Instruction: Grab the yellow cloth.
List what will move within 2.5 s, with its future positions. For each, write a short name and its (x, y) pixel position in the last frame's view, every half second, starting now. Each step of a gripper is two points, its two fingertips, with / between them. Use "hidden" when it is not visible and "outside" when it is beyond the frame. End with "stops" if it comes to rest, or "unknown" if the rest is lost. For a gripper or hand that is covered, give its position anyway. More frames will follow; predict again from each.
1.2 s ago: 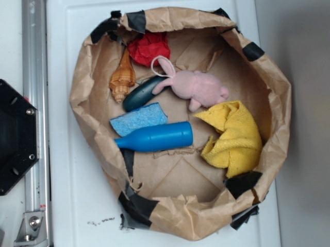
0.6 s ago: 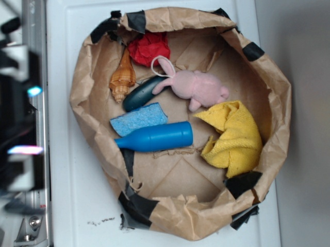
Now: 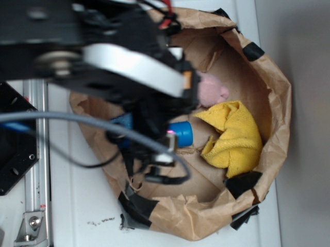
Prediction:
black robot gripper: (174, 58)/(164, 153) (222, 85)/(209, 169) (233, 110)/(224, 160) (232, 127)/(229, 145) (227, 114)/(225, 128) (217, 99)/(216, 116)

